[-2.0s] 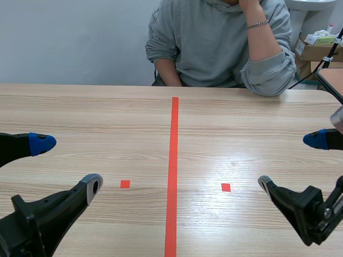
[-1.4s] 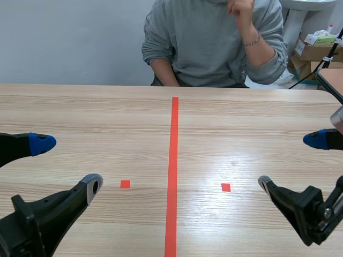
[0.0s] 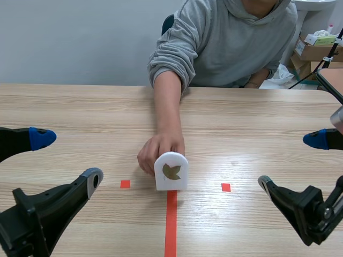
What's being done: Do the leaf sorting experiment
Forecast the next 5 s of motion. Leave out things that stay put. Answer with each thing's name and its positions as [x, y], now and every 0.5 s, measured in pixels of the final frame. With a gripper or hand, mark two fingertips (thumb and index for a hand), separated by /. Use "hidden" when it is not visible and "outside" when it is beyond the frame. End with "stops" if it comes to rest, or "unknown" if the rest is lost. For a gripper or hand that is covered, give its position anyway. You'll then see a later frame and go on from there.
white card with three-lobed leaf: [171, 172] [172, 175] [172, 179] [172, 183] stops
robot's left gripper: [55, 138]/[97, 168] [55, 138]/[97, 168] [55, 138]/[97, 168] [55, 138]/[97, 168] [55, 138]/[97, 168] [55, 138]/[97, 168] [51, 132]/[89, 160] [77, 138]/[106, 168] [123, 155]/[144, 191] [152, 158]/[175, 188] [172, 169]/[193, 201]

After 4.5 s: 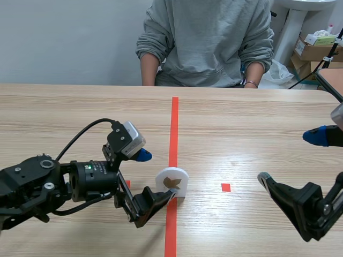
white card with three-lobed leaf: [172, 183] [172, 183] [172, 183] [167, 178] [135, 149] [103, 120] [72, 97] [46, 101] [34, 129] [31, 136] [30, 137]
hand on the right: outside outside outside [218, 14]/[210, 26] [185, 24]/[173, 30] [152, 33]/[137, 34] [125, 43]/[108, 39] [124, 51]/[108, 47] [129, 40]/[115, 32] outside outside
robot's left gripper: [152, 158]/[175, 188] [172, 169]/[193, 201] [176, 174]/[187, 191] [180, 180]/[181, 181] [179, 174]/[179, 175] [115, 95]/[116, 95] [75, 85]/[76, 85] [45, 89]/[46, 89] [33, 116]/[34, 116] [34, 128]/[35, 128] [15, 134]/[54, 133]
robot's right gripper: [258, 170]/[303, 134] [255, 169]/[301, 135] [255, 169]/[301, 135] [255, 169]/[301, 135] [255, 170]/[301, 135] [255, 170]/[301, 135] [255, 168]/[301, 133] [255, 168]/[301, 133] [255, 168]/[301, 133] [255, 162]/[301, 127] [255, 162]/[301, 127]

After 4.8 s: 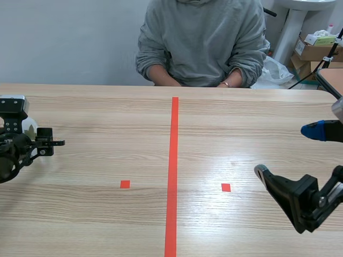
white card with round leaf: hidden hidden hidden hidden hidden hidden hidden [170, 175] [171, 183] stops
hand on the left: outside outside outside outside outside outside outside [180, 172]/[162, 176] [180, 176]/[162, 177] [185, 83]/[165, 85] outside
robot's left gripper: [25, 134]/[44, 133] [7, 134]/[51, 132] outside/[31, 93] [33, 76]/[75, 94] [61, 118]/[105, 142] [62, 141]/[110, 167] [60, 143]/[108, 169] [60, 143]/[108, 171] [59, 144]/[107, 172] [59, 144]/[107, 172] [58, 148]/[106, 176]

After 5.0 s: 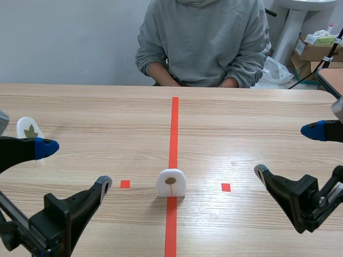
white card with round leaf: [171, 183] [171, 183] [171, 183] [171, 183] [171, 183] [171, 183] [171, 183] [171, 183] [172, 181] [173, 177] [175, 174]
robot's left gripper: [58, 148]/[106, 176] [56, 155]/[102, 183] [56, 155]/[102, 183] [56, 155]/[102, 183] [66, 146]/[100, 182] [106, 171]/[125, 212] [141, 170]/[164, 205] [164, 168]/[187, 197] [168, 172]/[183, 190] [176, 179]/[176, 179] [176, 179]/[176, 179]

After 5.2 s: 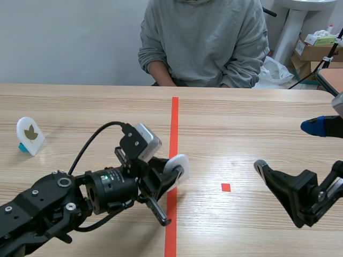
white card with round leaf: [175, 172] [105, 151] [47, 135] [39, 142] [31, 150] [25, 156] stops
robot's left gripper: [179, 165]/[179, 165] [109, 118]/[109, 118] [38, 131]/[38, 131] [25, 144]/[25, 144] [23, 148]/[24, 148] [5, 150]/[41, 147] [3, 135]/[44, 133] [16, 98]/[60, 109] [32, 101]/[78, 120] [38, 120]/[84, 141] [38, 138]/[82, 159]

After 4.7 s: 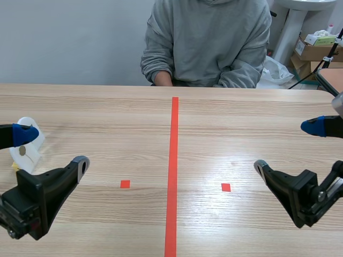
white fern card with yellow brick: hidden hidden [173, 129] [170, 171] stops
hand on the left: outside outside [192, 125]/[160, 133] [190, 157]/[149, 165] [185, 105]/[130, 124] outside outside outside outside outside outside
robot's left gripper: [38, 134]/[83, 156] [31, 151]/[72, 172] stops
robot's right gripper: [254, 158]/[301, 123] [254, 158]/[301, 123] [254, 158]/[301, 123] [254, 158]/[301, 123] [254, 158]/[301, 123] [254, 158]/[301, 123] [254, 158]/[301, 123] [254, 158]/[301, 123] [256, 149]/[301, 113] [263, 153]/[291, 115] [229, 159]/[246, 121]

